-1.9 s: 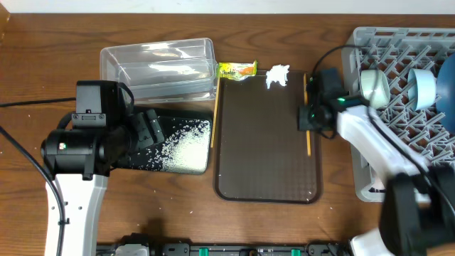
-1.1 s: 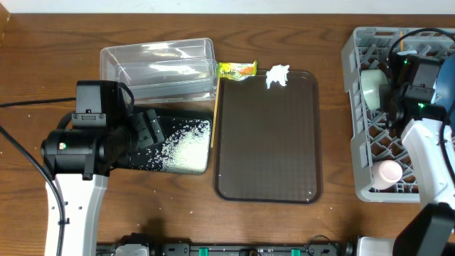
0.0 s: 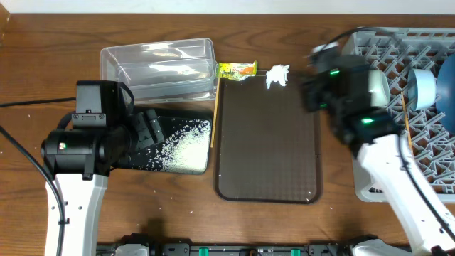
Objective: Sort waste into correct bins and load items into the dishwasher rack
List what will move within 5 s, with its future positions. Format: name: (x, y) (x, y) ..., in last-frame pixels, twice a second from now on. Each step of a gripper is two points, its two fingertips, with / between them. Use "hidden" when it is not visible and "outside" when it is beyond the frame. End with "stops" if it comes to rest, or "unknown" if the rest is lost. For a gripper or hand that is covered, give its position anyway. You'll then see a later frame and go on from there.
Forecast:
yellow snack wrapper: (237, 70) (237, 70) (237, 70) (236, 69) (239, 67) (241, 62) stops
crumpled white tissue: (277, 76) (277, 76) (277, 76) (277, 76) (291, 79) (293, 80) (293, 80) (293, 80) (293, 80) (295, 80) (297, 81)
brown serving tray: (268, 137) (268, 137) (268, 137) (269, 137) (277, 140) (278, 140) (278, 140) (278, 140) (278, 140) (280, 141) (282, 142)
robot's right gripper: (295, 81)/(315, 75) (217, 102)/(227, 98) (205, 97)/(217, 94) (204, 104)/(214, 102) (204, 108)/(216, 106) (211, 104)/(221, 102) (200, 113)/(222, 106) (202, 100)/(222, 95) (213, 108)/(227, 107) (220, 117)/(226, 117) (225, 117)/(225, 117)

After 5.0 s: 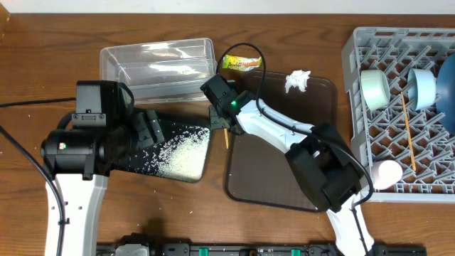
wooden chopstick: (224, 112) (230, 90) (326, 74) hidden hidden hidden hidden (394, 111) stops
robot's right gripper: (225, 117)/(225, 117) (235, 94)/(235, 94) (337, 81)/(337, 81) (416, 90)/(416, 90) (407, 94)/(427, 92) (326, 88)/(345, 82) (279, 101)/(318, 79) (321, 141)/(368, 121) (323, 148)/(363, 139) (316, 153)/(354, 143) (316, 152)/(353, 142)

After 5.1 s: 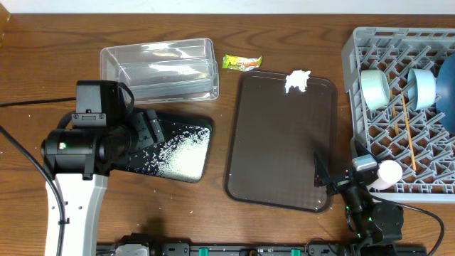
yellow snack wrapper: (242, 63) (242, 63) (242, 63) hidden (242, 63) (244, 55) (247, 41) hidden hidden (186, 75) (186, 75)
robot's left gripper: (126, 137)/(160, 125) (159, 101)/(190, 96) (224, 65)/(249, 73) (247, 53)/(266, 65) (252, 61)/(266, 70) (256, 61)/(257, 62) (252, 42)/(253, 43) (213, 44)/(214, 44) (212, 39)/(230, 48) (274, 68)/(287, 80) (299, 81)/(310, 94)

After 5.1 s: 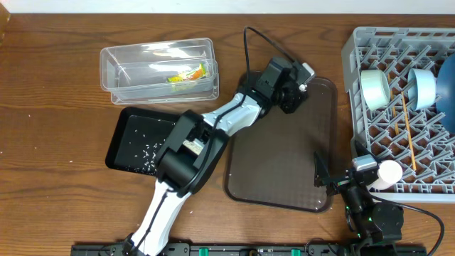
crumpled white tissue: (297, 81) (297, 81) (297, 81) (298, 82) (301, 82) (298, 85) (258, 58) hidden hidden hidden (162, 65)
robot's left gripper: (296, 82)/(307, 95) (296, 87)/(297, 88) (271, 53)/(274, 54) (286, 62)/(300, 72) (293, 74)/(303, 82) (295, 87)/(295, 87) (253, 53)/(253, 53) (164, 44)/(190, 50) (150, 67)/(189, 79) (132, 98)/(177, 115) (102, 86)/(150, 91)

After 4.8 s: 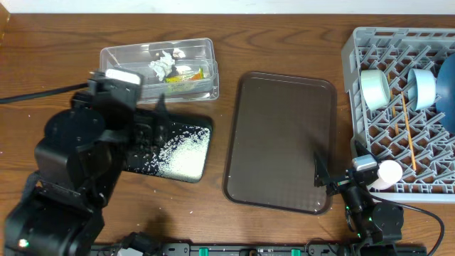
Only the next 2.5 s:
robot's left gripper: (110, 81)/(159, 92) (107, 112)/(151, 113) (108, 139)/(148, 137) (120, 144)/(155, 141) (123, 146)/(158, 144) (124, 146)/(159, 144)

